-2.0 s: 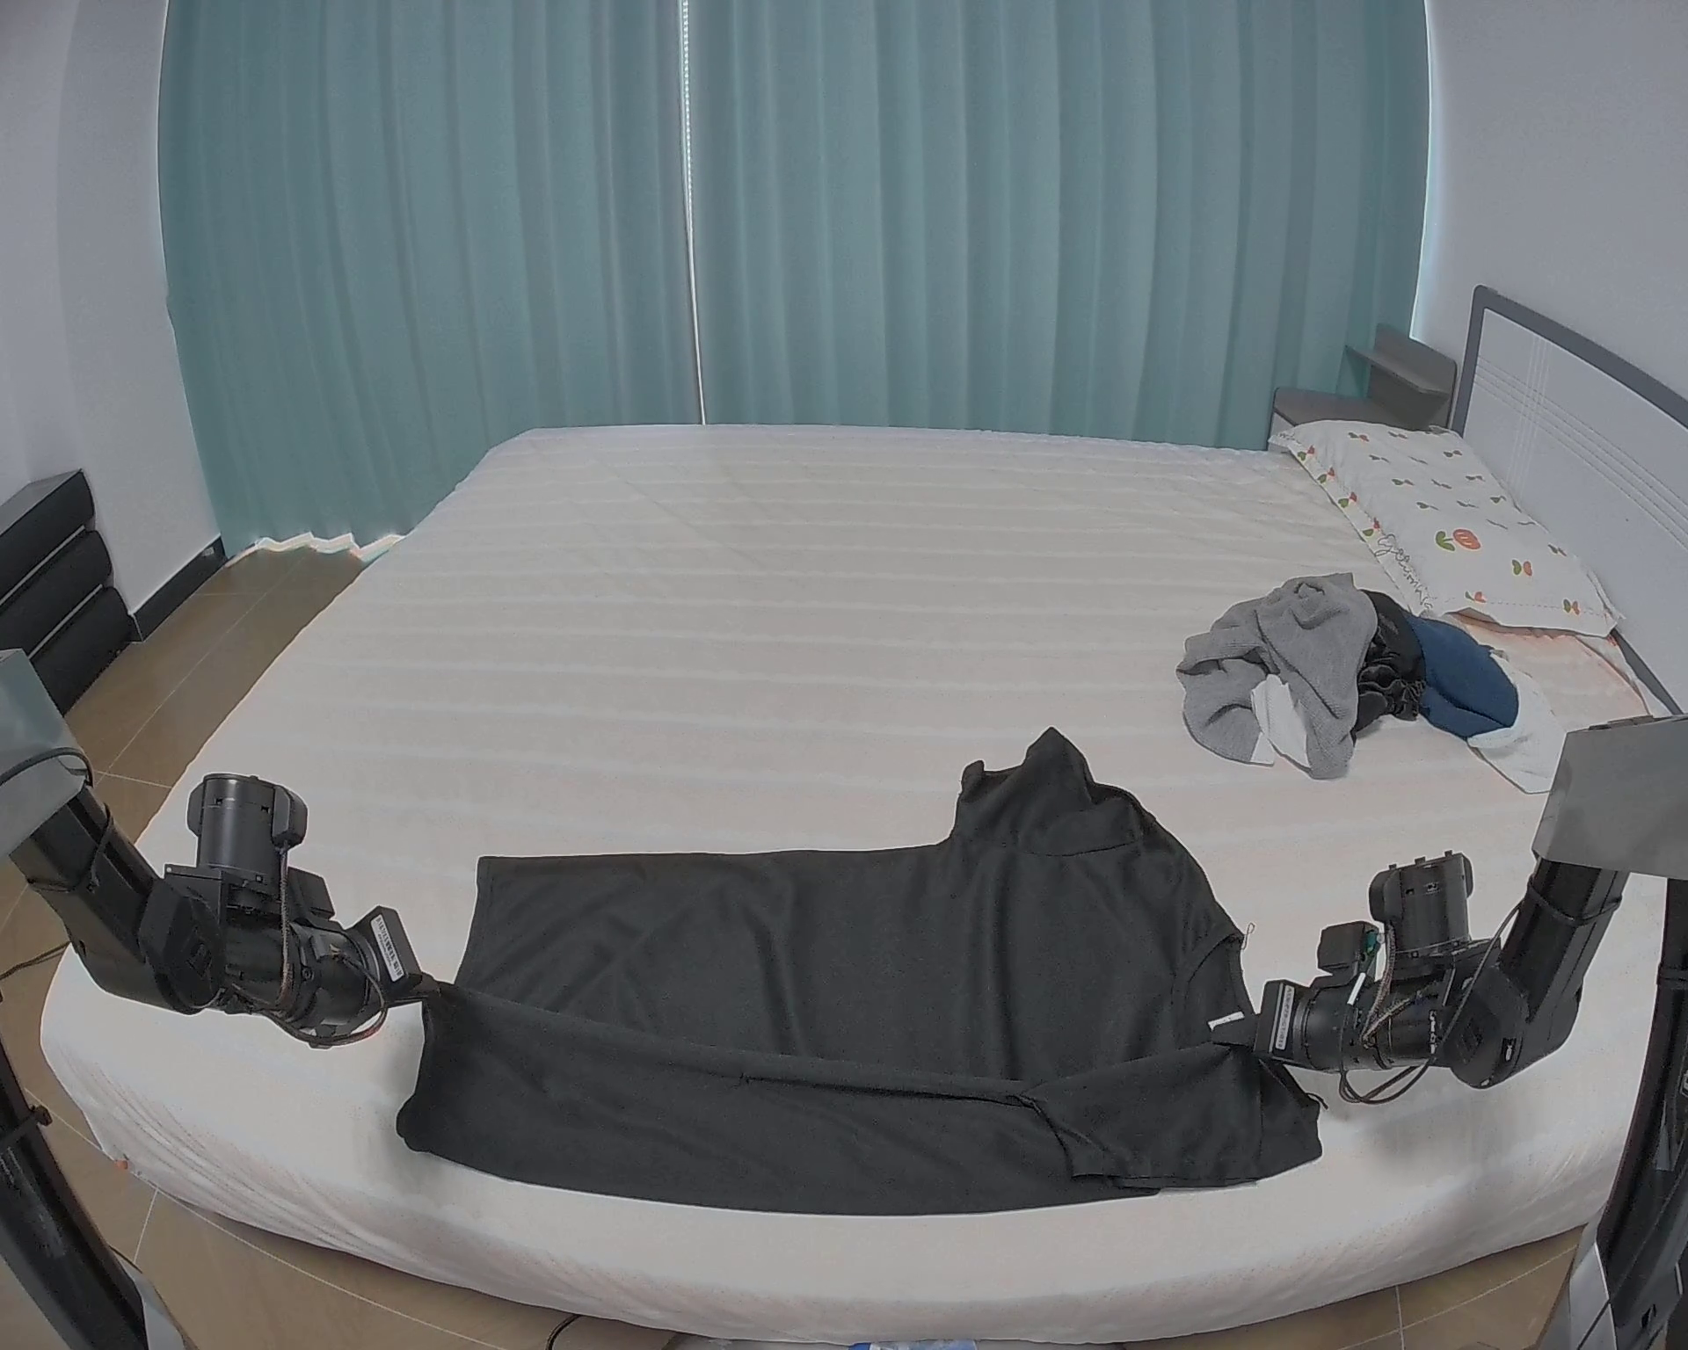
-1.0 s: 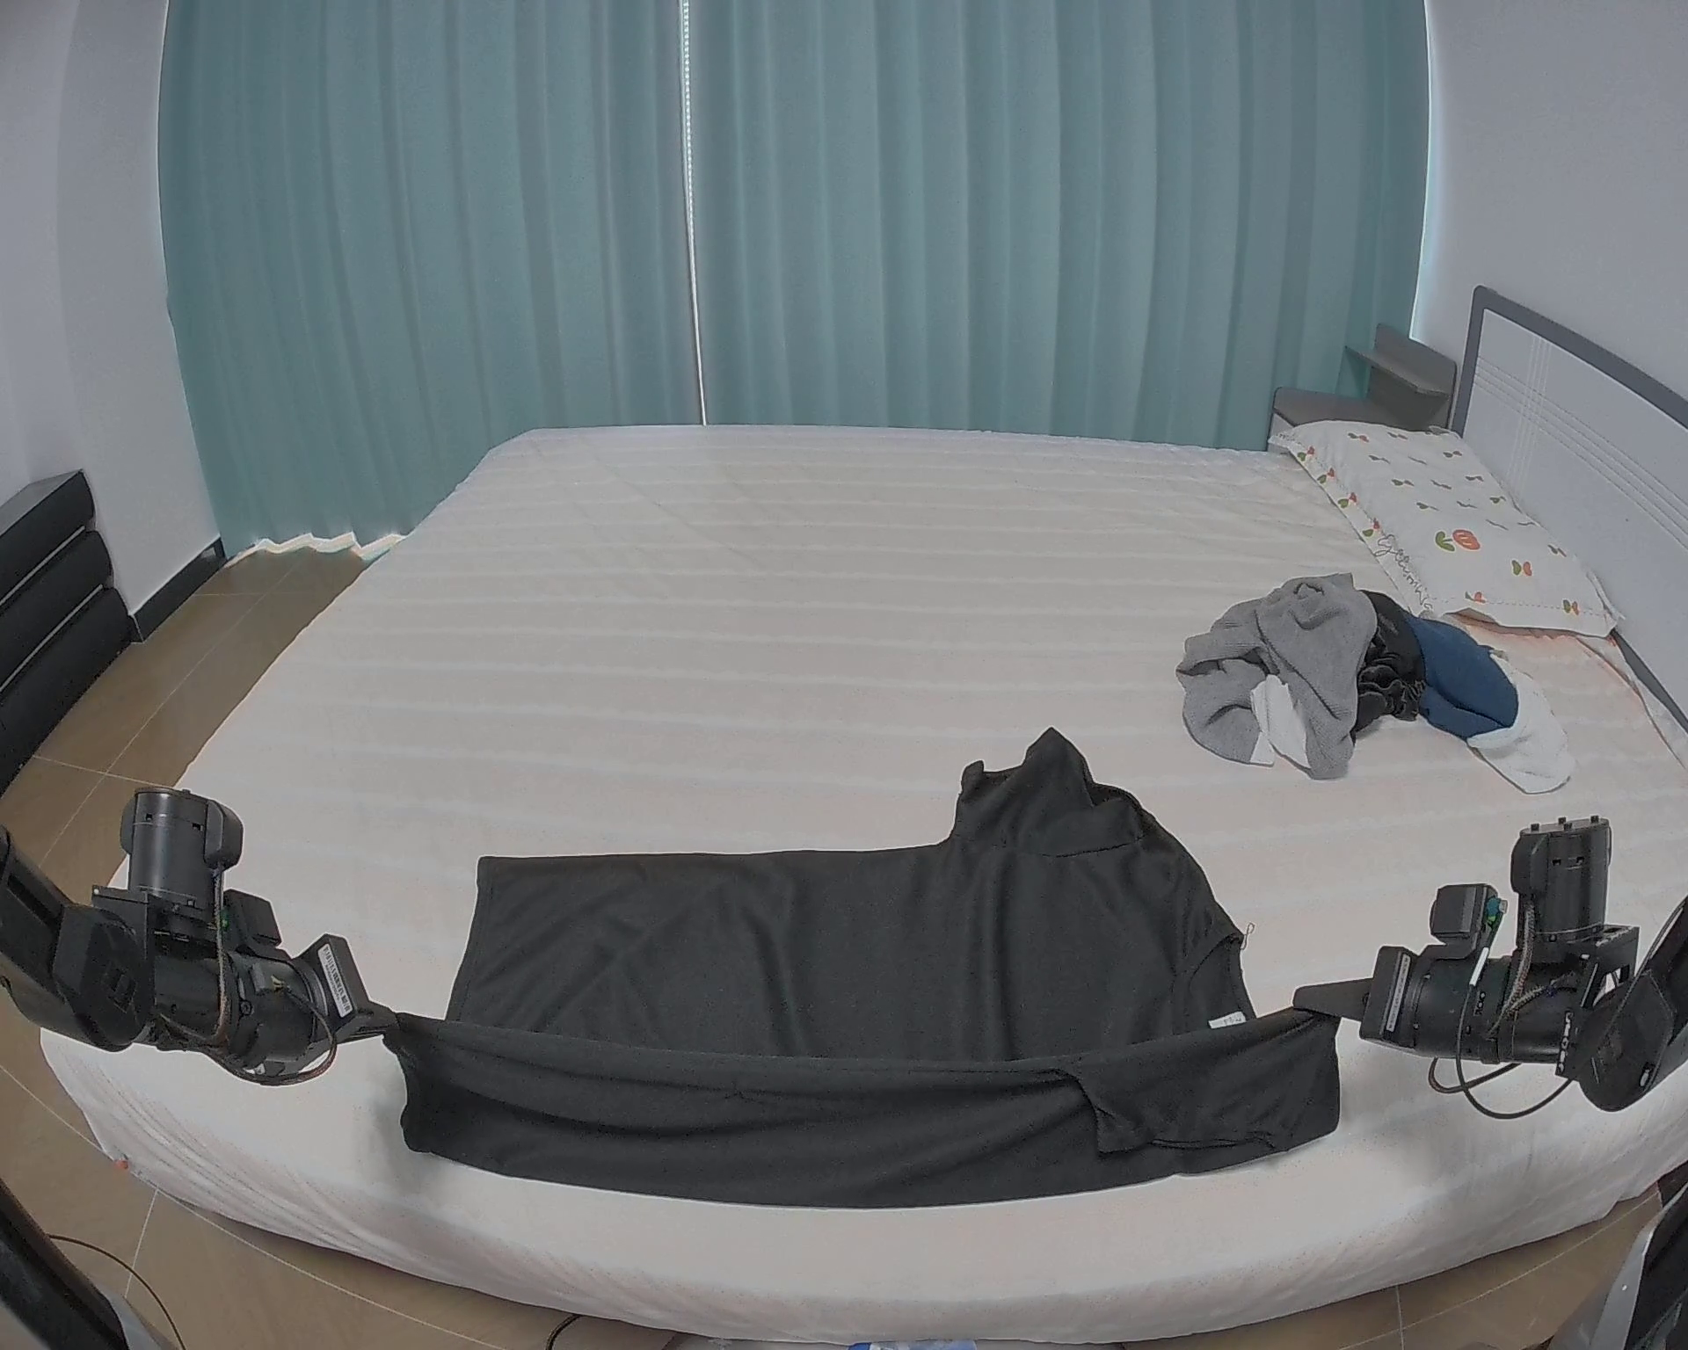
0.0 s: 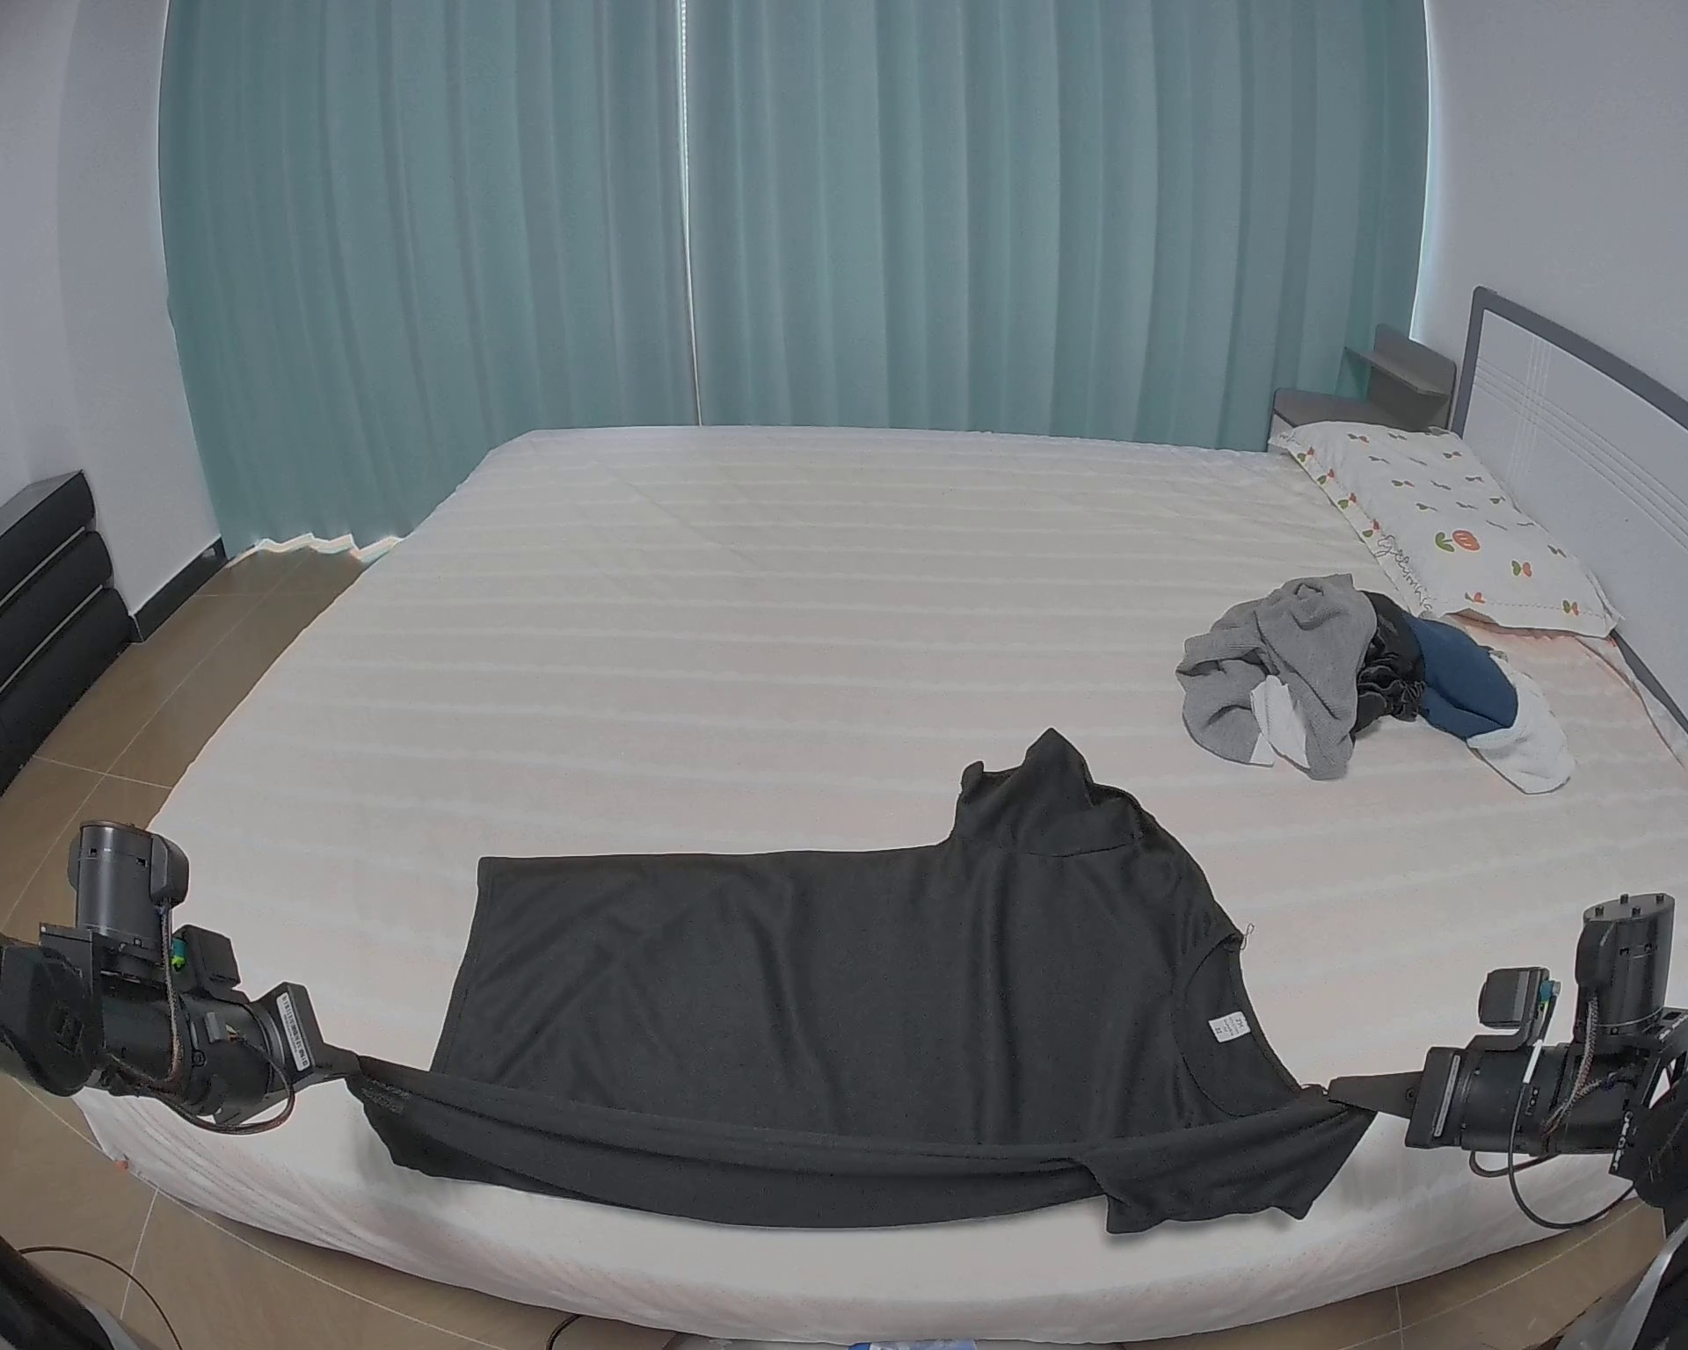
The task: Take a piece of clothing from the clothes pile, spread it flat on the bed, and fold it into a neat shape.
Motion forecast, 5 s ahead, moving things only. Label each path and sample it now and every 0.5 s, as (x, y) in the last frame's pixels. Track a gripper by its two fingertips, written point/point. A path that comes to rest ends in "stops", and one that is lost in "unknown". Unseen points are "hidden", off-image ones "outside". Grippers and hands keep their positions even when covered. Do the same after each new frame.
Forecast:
black T-shirt: (881, 1018) (881, 1015) (882, 1014) (883, 1013) (883, 1012) (883, 1012) (883, 990) (888, 980) (899, 996) (911, 1013) (918, 1023)
robot's left gripper: (349, 1071)/(354, 1069) (357, 1056)/(362, 1053) (398, 1035)/(403, 1032) (426, 1038)/(431, 1035) (395, 1070)/(481, 1016) (364, 1086)/(441, 1020) (352, 1090)/(423, 1020) (352, 1076)/(419, 997) (355, 1075)/(422, 996) (387, 1027)/(453, 936) (440, 906)/(506, 821)
robot's right gripper: (1340, 1074)/(1344, 1074) (1322, 1048)/(1326, 1049) (1259, 1001)/(1263, 1003) (1230, 1001)/(1235, 1003) (1195, 982)/(1268, 1011) (1255, 955)/(1312, 1013) stops

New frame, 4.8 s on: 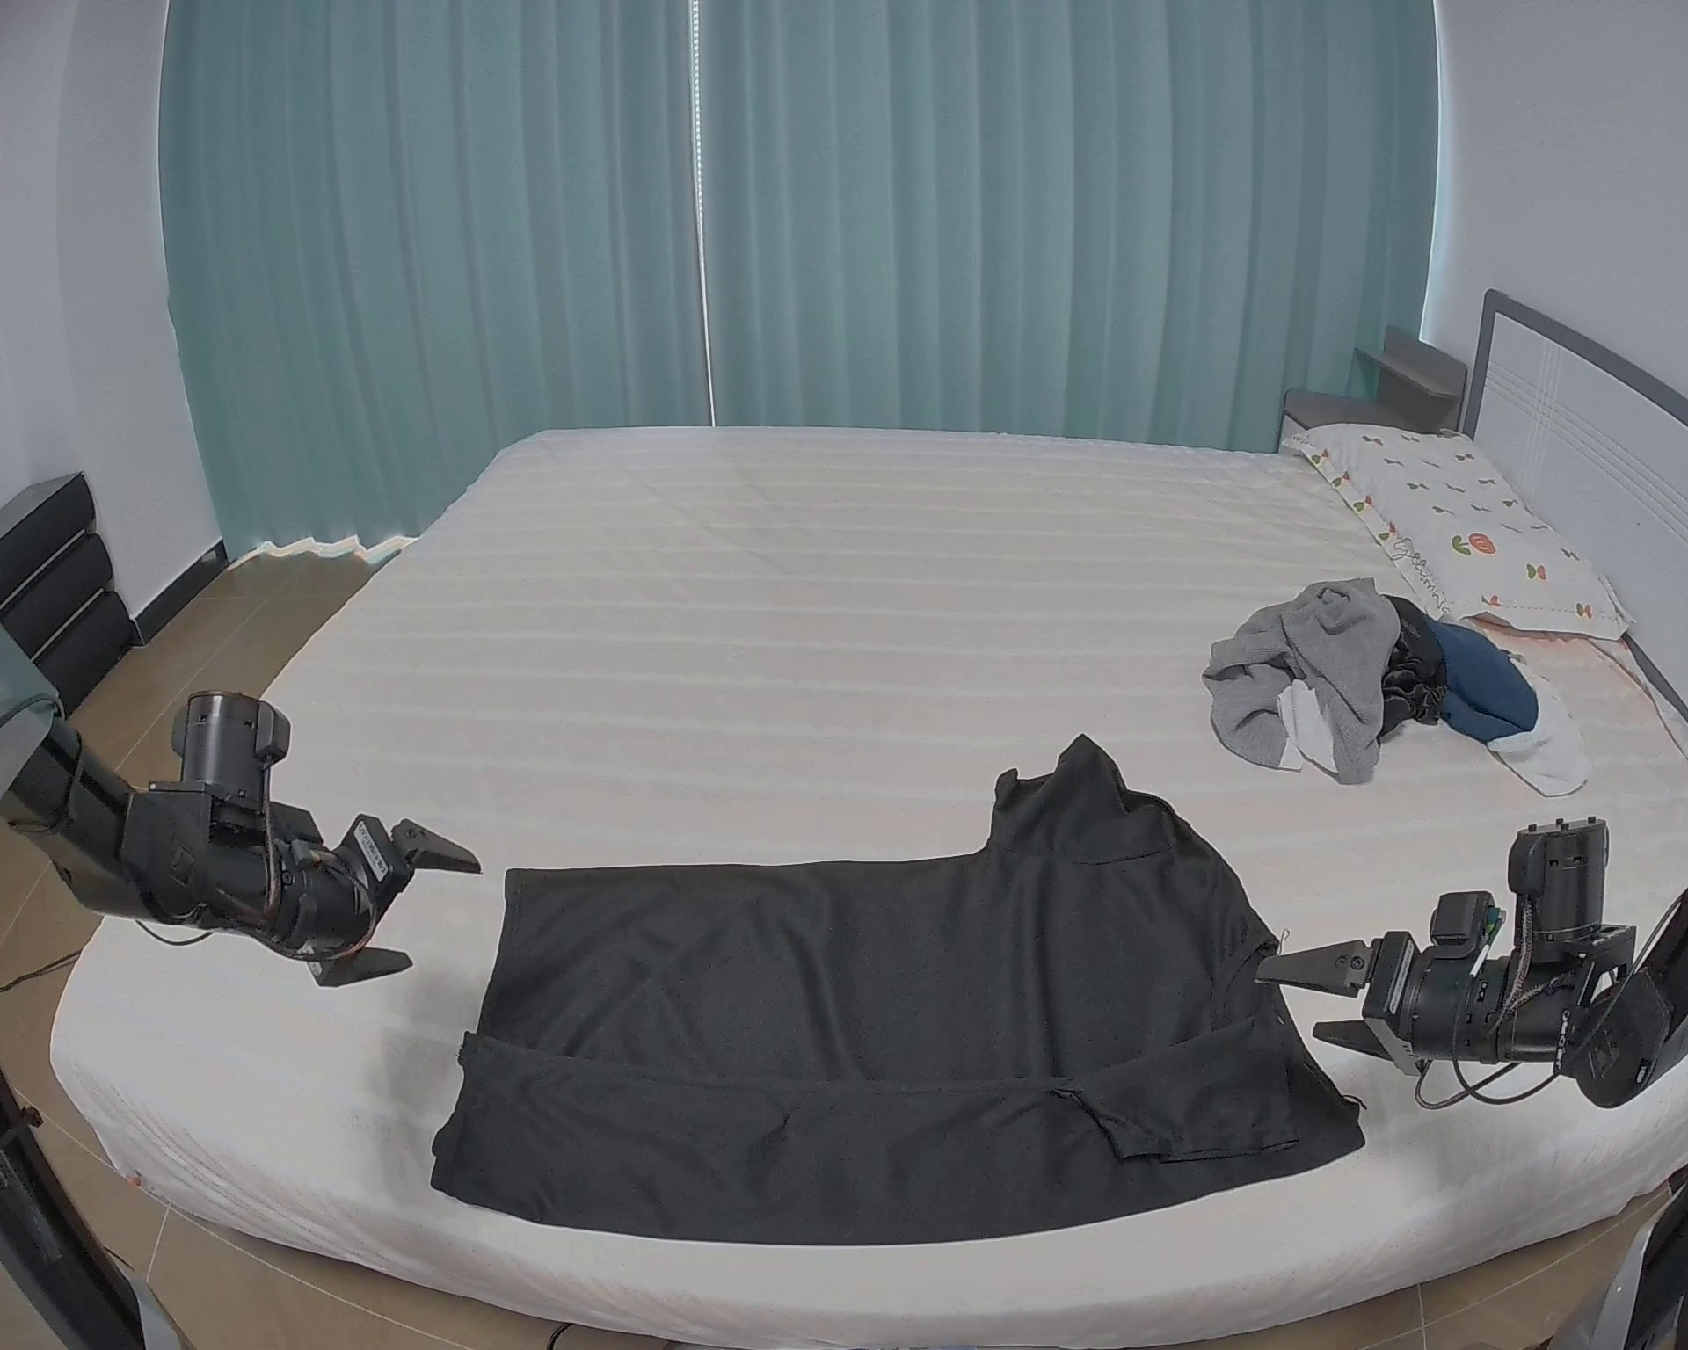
black T-shirt: (918, 1023) (918, 1023) (918, 1023) (918, 1023) (915, 1020) (915, 1020) (915, 1018) (905, 1005) stops
robot's left gripper: (415, 950)/(482, 859) (474, 866)/(540, 800) (519, 870)/(564, 834) (527, 862)/(530, 858) (511, 845)/(515, 842) (508, 847)/(511, 843) (507, 844)/(511, 840) (476, 819)/(480, 815) (460, 812)/(464, 808) (459, 803)/(462, 799) (461, 824)/(465, 821)
robot's right gripper: (1266, 959)/(1320, 1017) (1264, 961)/(1318, 1019) (1258, 962)/(1313, 1019) (1222, 865)/(1283, 923) (1138, 744)/(1214, 795) (1119, 756)/(1197, 798) (1165, 793)/(1169, 796) (1209, 762)/(1212, 765) (1193, 755)/(1196, 758) (1214, 744)/(1218, 746) (1215, 782)/(1219, 785)

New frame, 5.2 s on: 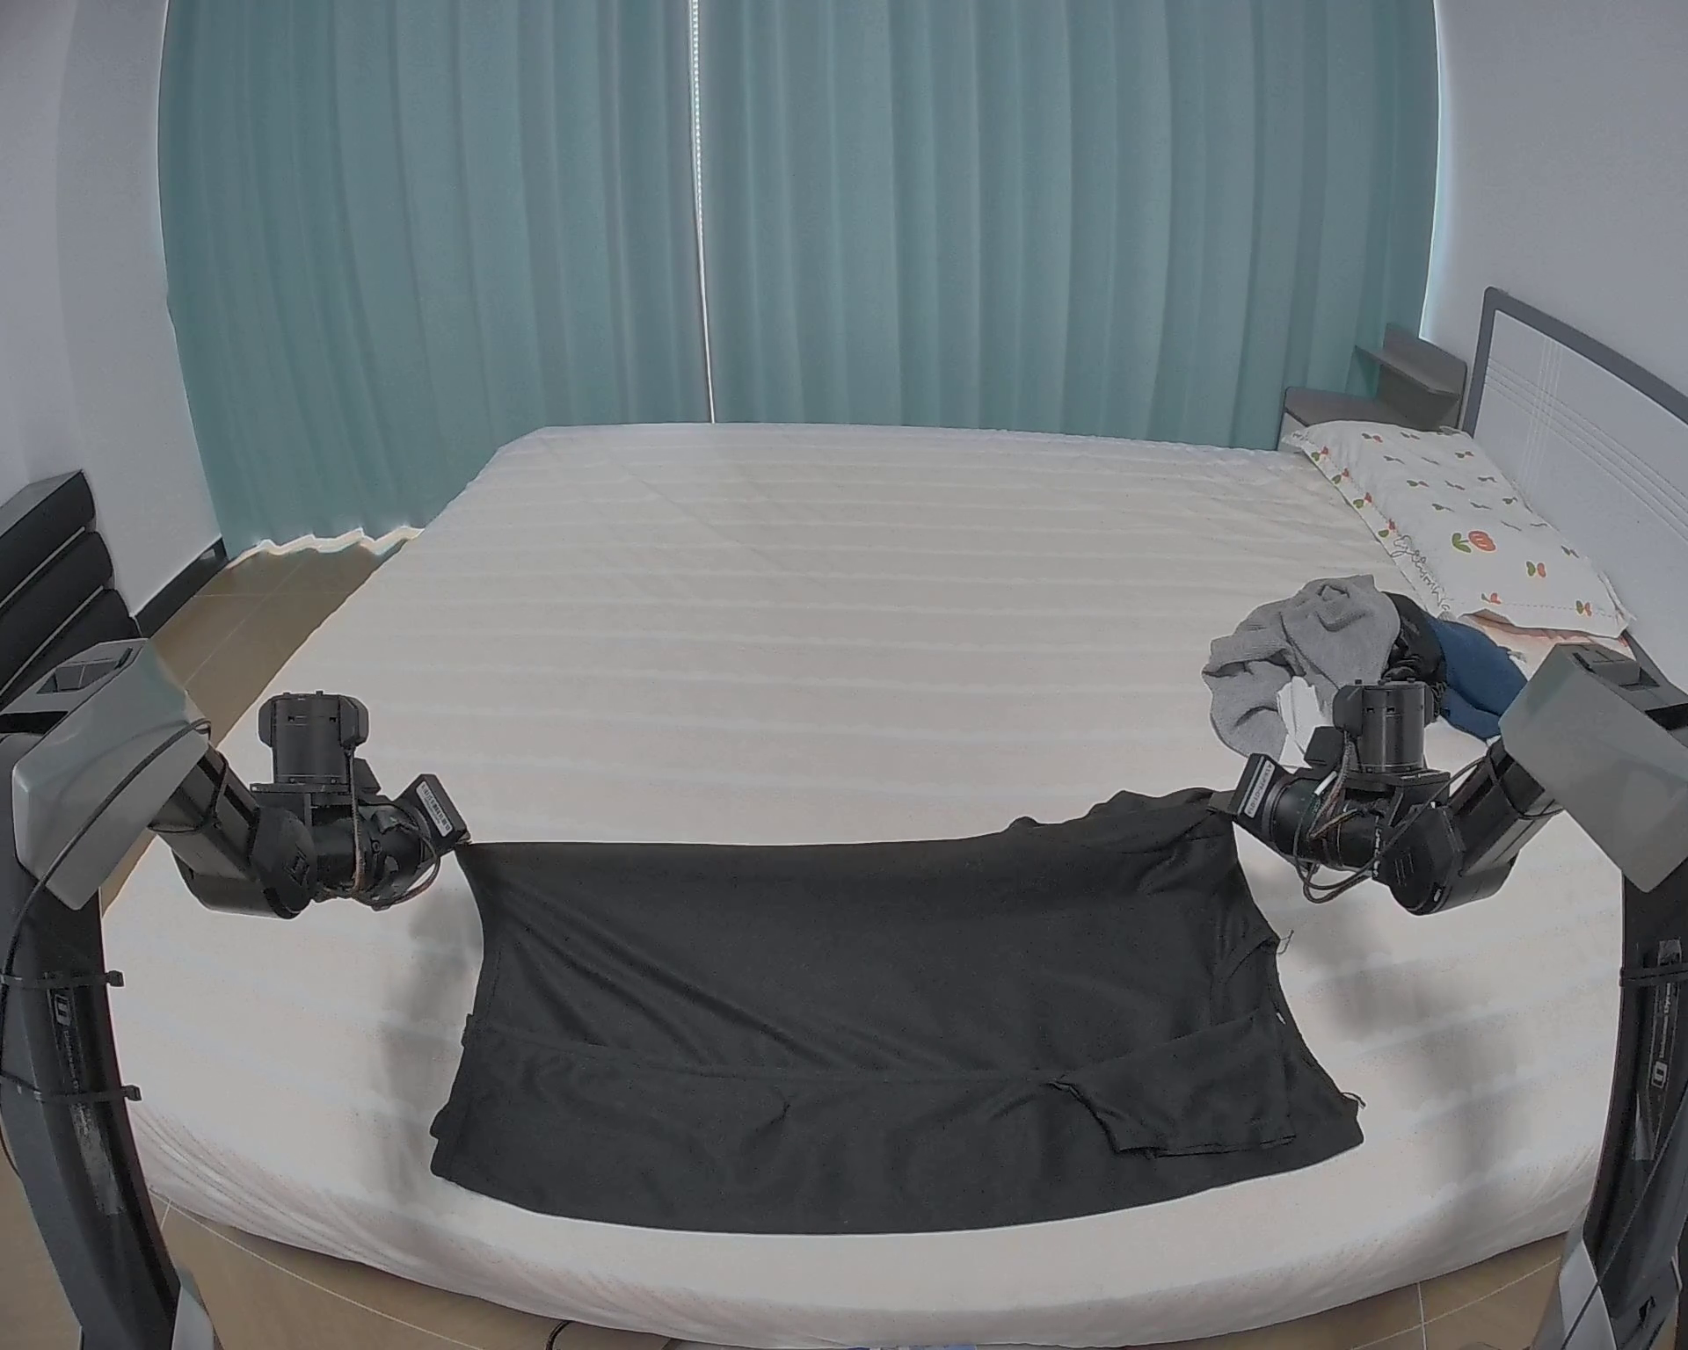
black T-shirt: (899, 1015) (905, 1052) (899, 1076) stops
robot's left gripper: (459, 843)/(464, 839) (453, 921)/(458, 918) (443, 998)/(449, 997) (441, 1031)/(446, 1030) (403, 1038)/(502, 1024) (398, 990)/(489, 949) (416, 1018)/(498, 957) (481, 1026)/(494, 1017) (464, 1012)/(469, 1008) stops
robot's right gripper: (1223, 796)/(1227, 799) (1254, 878)/(1258, 880) (1274, 967)/(1278, 969) (1275, 999)/(1279, 1000) (1243, 962)/(1315, 988) (1258, 904)/(1318, 964) (1258, 898)/(1308, 981) (1243, 903)/(1305, 981) (1224, 939)/(1289, 1021) (1222, 945)/(1288, 1024) (1228, 965)/(1285, 1027)

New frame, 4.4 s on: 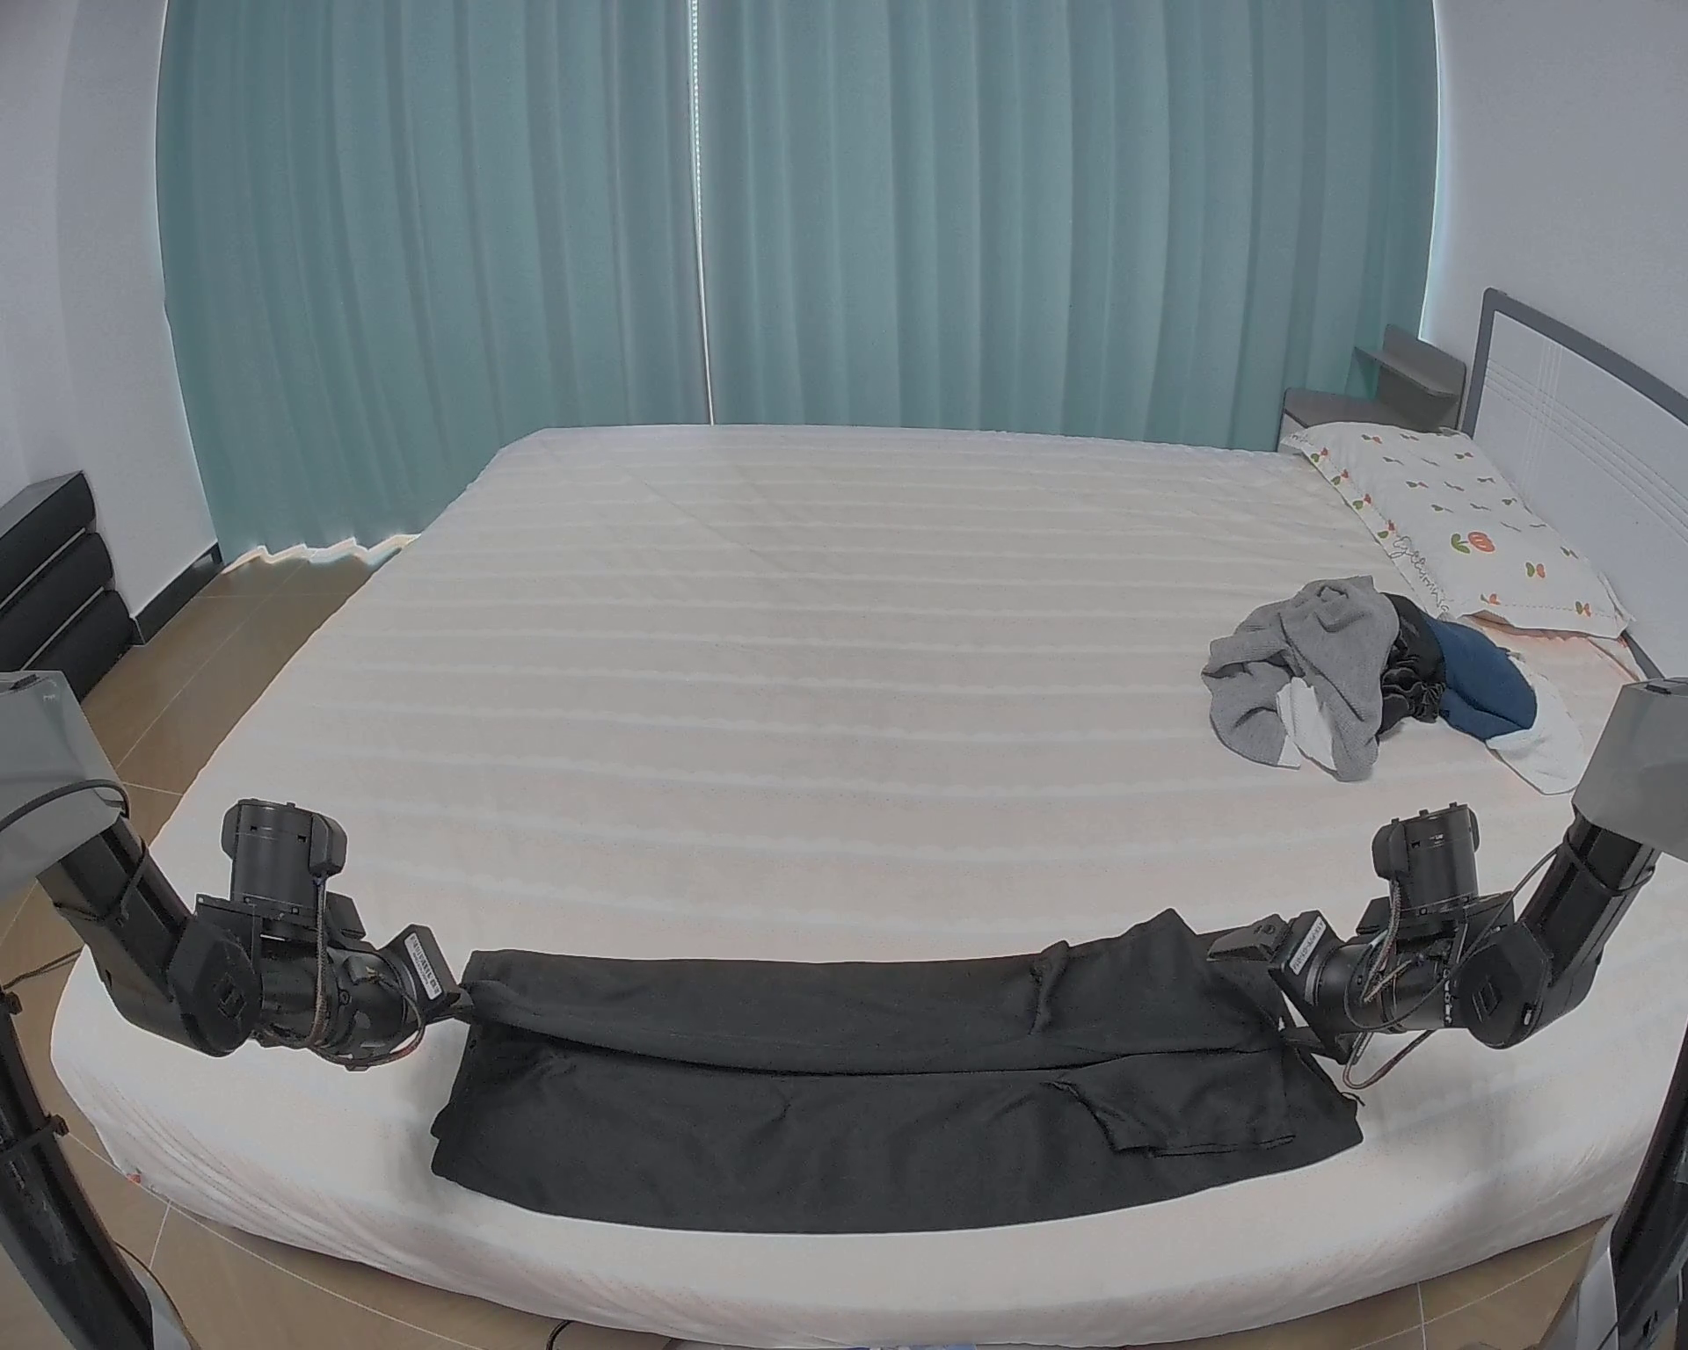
robot's left gripper: (463, 1007)/(467, 1003) (463, 1006)/(468, 1003) (463, 1007)/(468, 1003) (458, 990)/(463, 986) (453, 996)/(458, 993) (455, 1042)/(470, 1034) (415, 1020)/(499, 958) (444, 983)/(521, 915) (465, 948)/(469, 944) (455, 948)/(459, 944) (457, 938)/(460, 933)
robot's right gripper: (1220, 942)/(1285, 1022) (1224, 956)/(1291, 1032) (1256, 994)/(1260, 998) (1290, 956)/(1294, 961) (1301, 964)/(1305, 969) (1270, 1007)/(1293, 1027) (1265, 928)/(1331, 1000) (1265, 888)/(1323, 967) (1249, 891)/(1306, 968) (1271, 929)/(1276, 935) (1291, 916)/(1295, 922)

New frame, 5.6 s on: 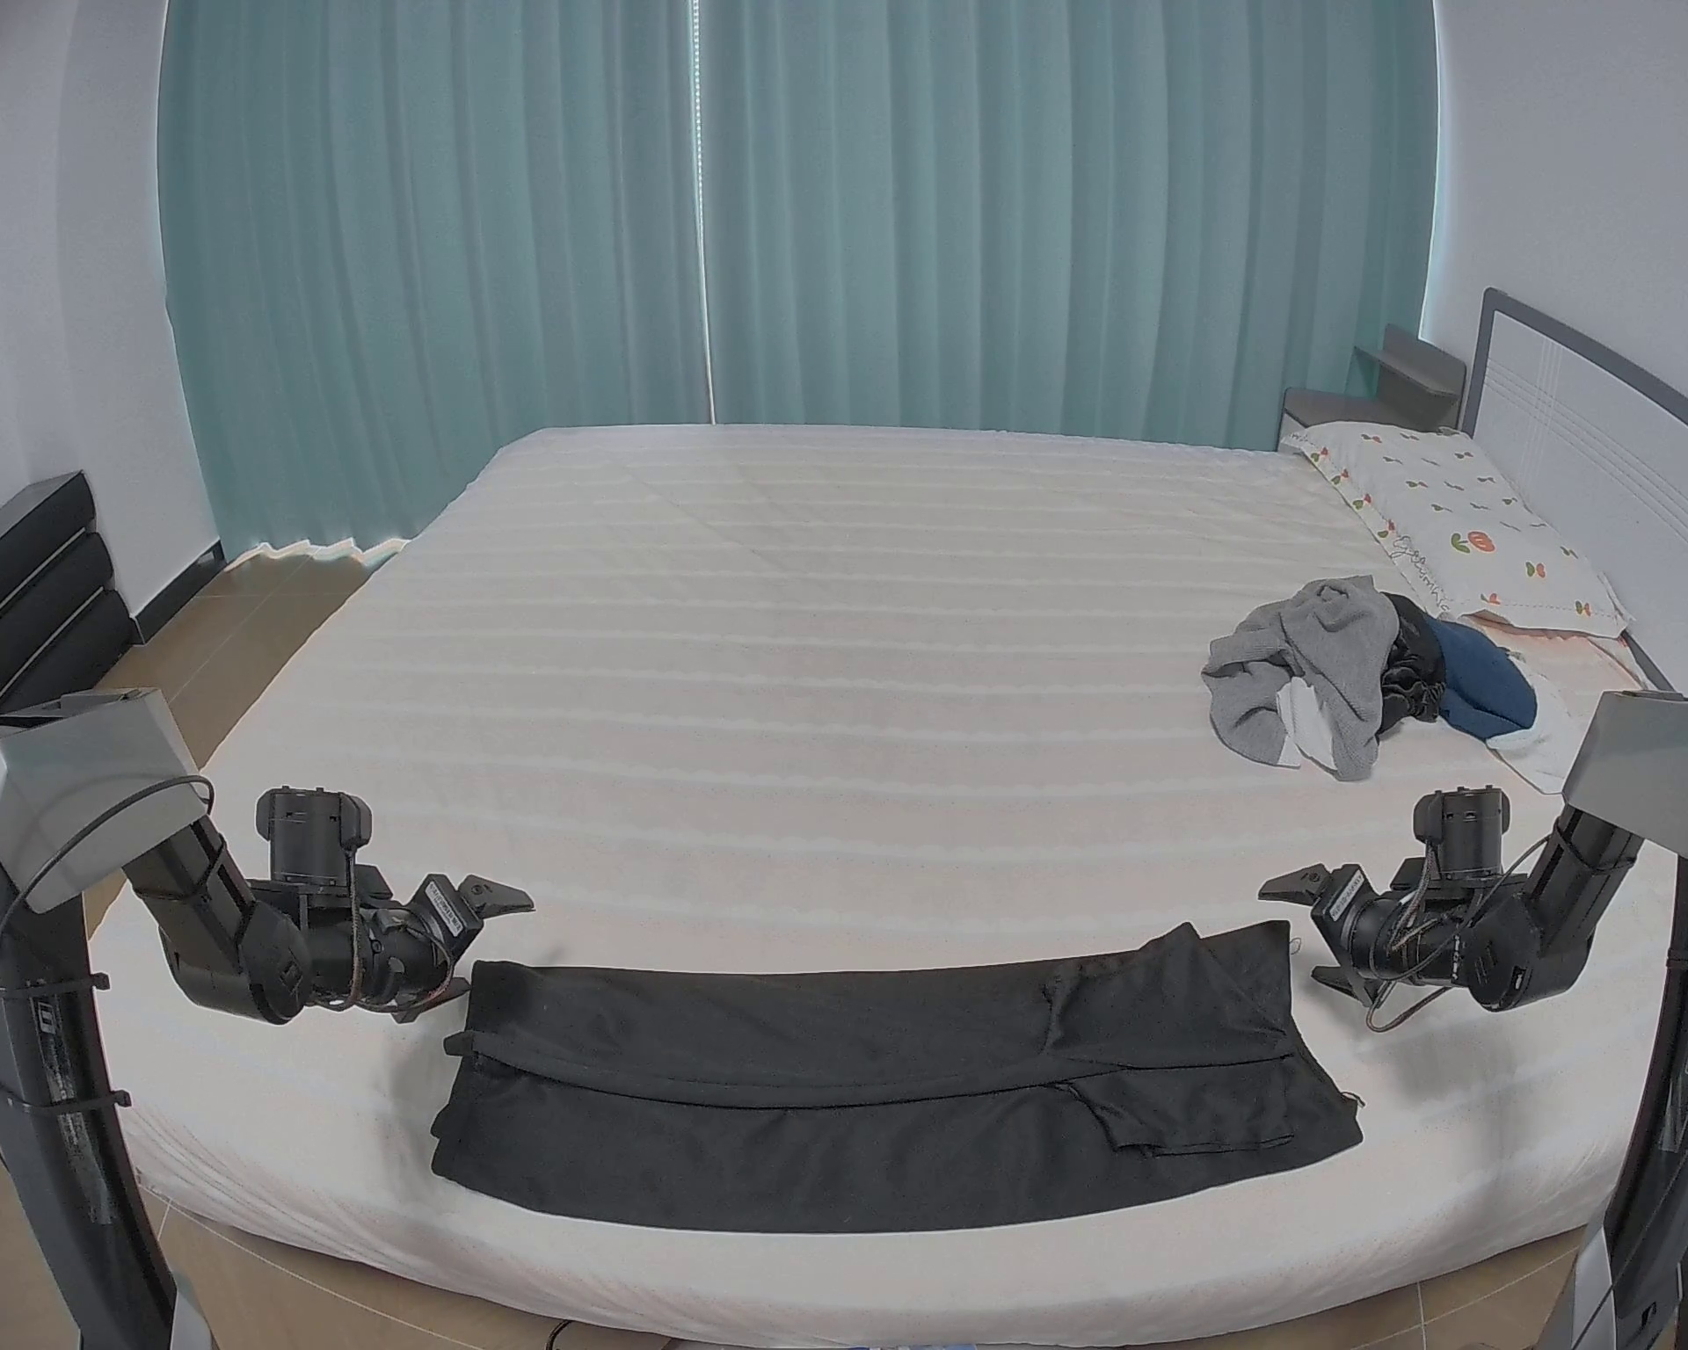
black T-shirt: (902, 1086) (902, 1086) (897, 1081) (897, 1082) (897, 1083) (897, 1084) (897, 1084) (897, 1084) (897, 1055) (897, 1020) (897, 1020)
robot's left gripper: (468, 978)/(530, 902) (482, 973)/(519, 938) (468, 938)/(471, 934) (456, 958)/(486, 925) (436, 953)/(494, 872) (490, 963)/(556, 881) (501, 1041)/(586, 984) (486, 1005)/(569, 945) (476, 991)/(557, 928) (462, 967)/(543, 909) (461, 976)/(551, 948)
robot's right gripper: (1270, 881)/(1320, 960) (1275, 869)/(1322, 952) (1280, 865)/(1326, 948) (1285, 861)/(1331, 945) (1291, 861)/(1337, 946) stops

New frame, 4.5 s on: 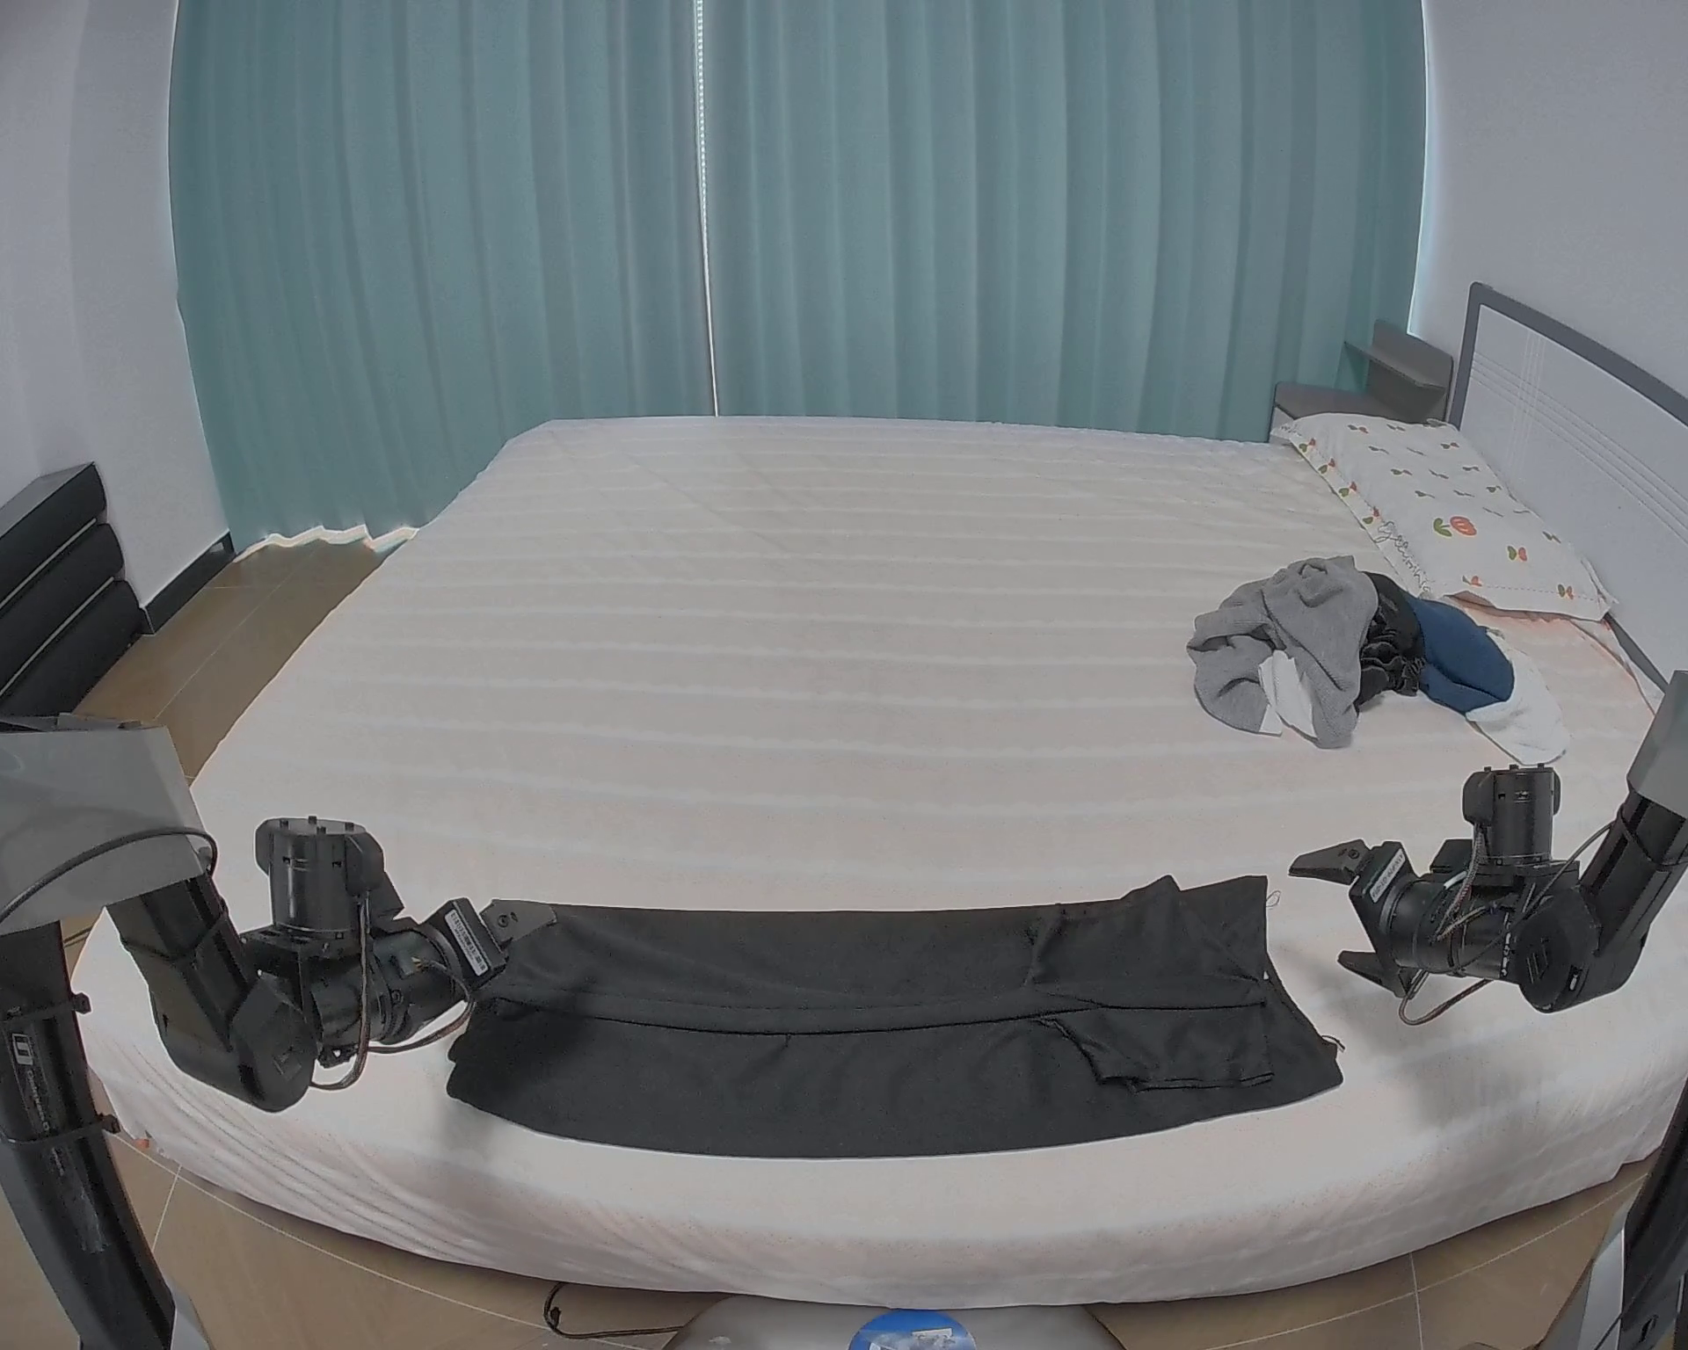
black T-shirt: (897, 1020) (897, 1020) (897, 1020) (897, 1020) (896, 1017) (891, 999) (886, 980) (860, 973) (807, 972) (741, 974) (703, 985)
robot's left gripper: (462, 967)/(543, 909) (461, 976)/(551, 948) (470, 992)/(563, 967) (511, 992)/(530, 987) (512, 977)/(520, 974) (519, 945)/(526, 941) (549, 897)/(557, 893) (601, 874)/(610, 870) (698, 835)/(708, 831) (801, 853)/(812, 849) (817, 873)/(883, 848)

